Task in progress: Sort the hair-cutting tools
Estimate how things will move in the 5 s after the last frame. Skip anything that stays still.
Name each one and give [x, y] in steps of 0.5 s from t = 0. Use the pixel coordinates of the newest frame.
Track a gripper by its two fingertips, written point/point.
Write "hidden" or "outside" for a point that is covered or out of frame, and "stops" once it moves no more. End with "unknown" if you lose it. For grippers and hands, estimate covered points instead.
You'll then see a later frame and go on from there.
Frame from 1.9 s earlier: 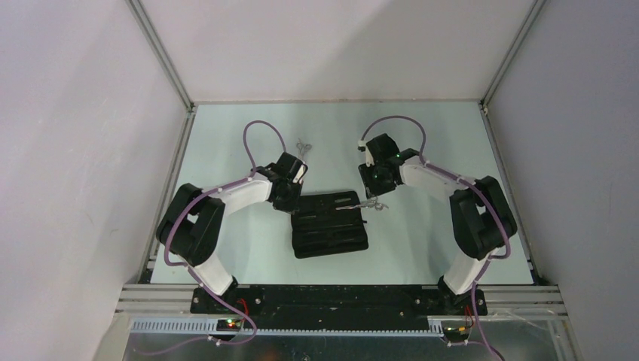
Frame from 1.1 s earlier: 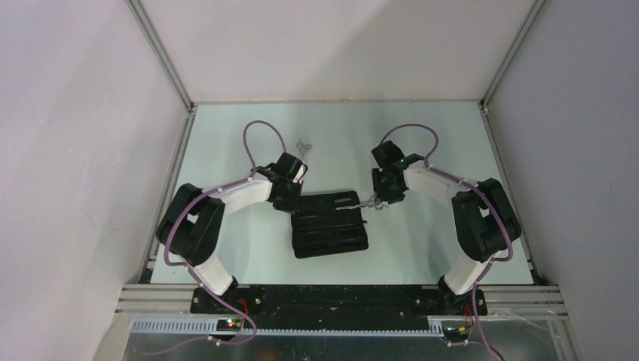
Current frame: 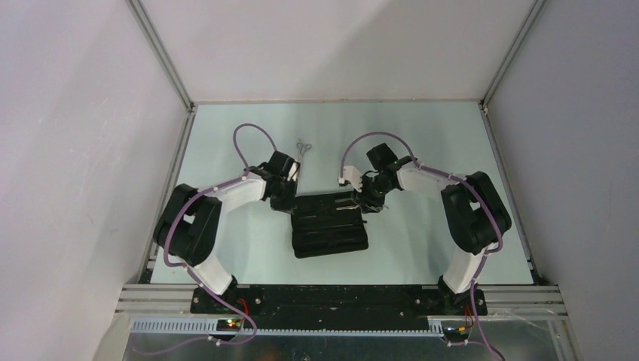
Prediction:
silver cutting scissors: [363, 206] [367, 208] [368, 207] [370, 206] [365, 206] [360, 207] [355, 208] [351, 209] [349, 209] stops
robot's right gripper: [363, 212]/[364, 203] [364, 209]/[364, 206] [368, 208]/[368, 208] [369, 209]/[369, 209] [362, 210]/[362, 209] [359, 210]/[359, 209] [348, 213]/[346, 208] [350, 213]/[349, 204] [370, 202]/[373, 196] [374, 211]/[376, 205] [373, 209]/[373, 209]

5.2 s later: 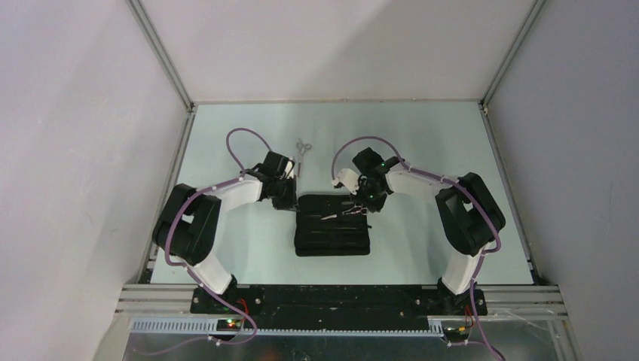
black tool case: [332, 225] [332, 225] [332, 226] [332, 227] [332, 228] [334, 230] [338, 232] stops
robot's left gripper: [299, 209]/[299, 209] [300, 209]/[300, 209] [300, 209]/[300, 209] [300, 209]/[300, 209] [301, 209]/[301, 209] [303, 209]/[303, 209] [306, 214]/[306, 214] [307, 219]/[313, 217] [294, 208]/[313, 205] [297, 213]/[313, 213] [297, 213]/[312, 213]
robot's right gripper: [372, 210]/[372, 210] [372, 213]/[372, 213] [378, 211]/[378, 211] [373, 212]/[373, 212] [367, 218]/[367, 218] [364, 222]/[364, 221] [363, 216]/[368, 213] [370, 194]/[393, 187] [364, 208]/[389, 201] [363, 210]/[388, 203] [360, 214]/[385, 206]

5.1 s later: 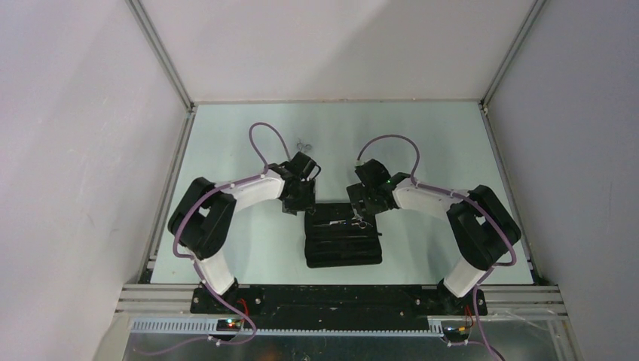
black tool case: [342, 234] [346, 236] [349, 239] stops
silver cutting scissors: [350, 221] [354, 225] [358, 228] stops
silver thinning shears: [302, 157] [302, 157] [302, 157] [302, 157] [302, 157] [301, 157] [299, 159] [273, 205] [268, 227] [272, 216] [273, 214]
robot's left gripper: [297, 213]/[312, 213] [298, 213]/[313, 212] [315, 220]/[324, 218] [296, 207]/[316, 198] [285, 167]/[304, 164] [292, 168]/[301, 168] [298, 171]/[299, 171] [276, 215]/[277, 215] [269, 240]/[280, 237] [281, 224]/[296, 218] [288, 192]/[305, 187]
robot's right gripper: [360, 215]/[385, 207] [361, 217]/[386, 209] [371, 194]/[398, 192] [389, 188]/[415, 189] [401, 182]/[427, 187] [402, 182]/[428, 187] stops

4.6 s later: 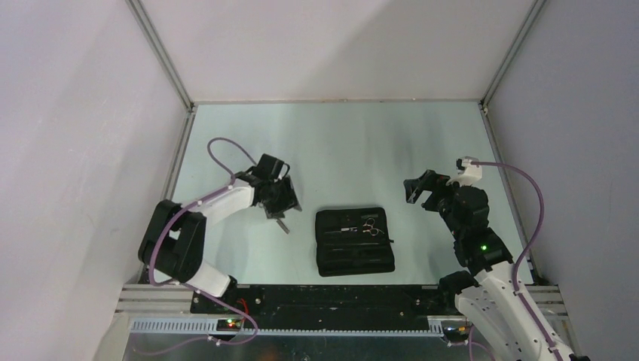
robot's left gripper: [285, 216]/[300, 209] [282, 187]/[300, 183] [267, 198]/[277, 199] [271, 201]/[275, 201] [272, 202]/[274, 203] [275, 197]/[279, 197] [275, 189]/[280, 190] [278, 195]/[282, 196] [279, 197]/[279, 197] [267, 206]/[267, 206] [268, 202]/[268, 202]
robot's right gripper: [407, 180]/[433, 185] [406, 182]/[432, 186] [405, 183]/[431, 188] [405, 183]/[431, 188] [404, 183]/[430, 188] [404, 184]/[430, 188] [404, 184]/[430, 188] [404, 184]/[430, 188] [404, 184]/[430, 188] [403, 185]/[428, 189] [397, 191]/[421, 195]

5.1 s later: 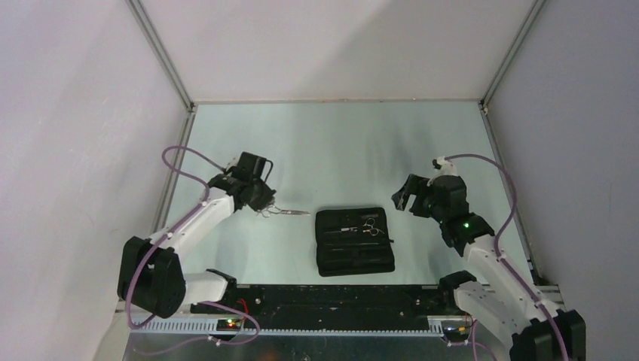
silver thinning shears: [284, 211] [299, 212] [306, 214] [309, 217] stops
robot's left gripper: [272, 201]/[272, 201] [284, 204]/[284, 204] [293, 205]/[293, 205] [297, 206]/[297, 206] [299, 210]/[299, 210] [300, 210]/[300, 210] [296, 214]/[296, 214] [299, 215]/[299, 215] [299, 215]/[299, 215] [293, 214]/[293, 214] [298, 212]/[298, 212]
robot's right gripper: [394, 196]/[416, 201] [382, 209]/[392, 211] [386, 219]/[387, 220] [386, 219]/[386, 219] stops

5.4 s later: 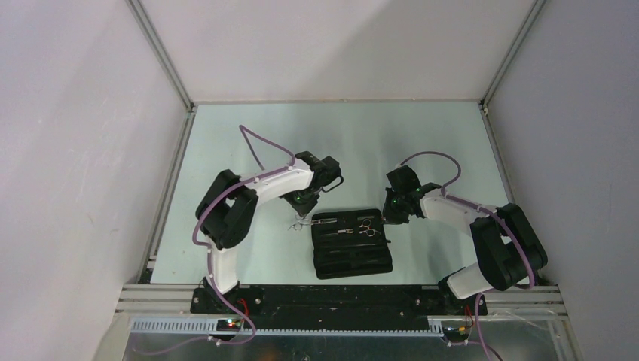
silver thinning shears: [315, 222] [316, 221] [317, 221] [318, 220] [318, 220] [318, 220] [319, 220] [322, 220] [326, 220] [334, 219] [340, 220]
robot's left gripper: [301, 214]/[301, 214] [304, 214]/[304, 214] [314, 220]/[323, 208] [289, 201]/[309, 185] [285, 211]/[304, 209] [286, 223]/[299, 225] [294, 227]/[297, 229] [299, 231]/[299, 231] [302, 226]/[302, 226] [311, 226]/[311, 226] [322, 227]/[322, 227]

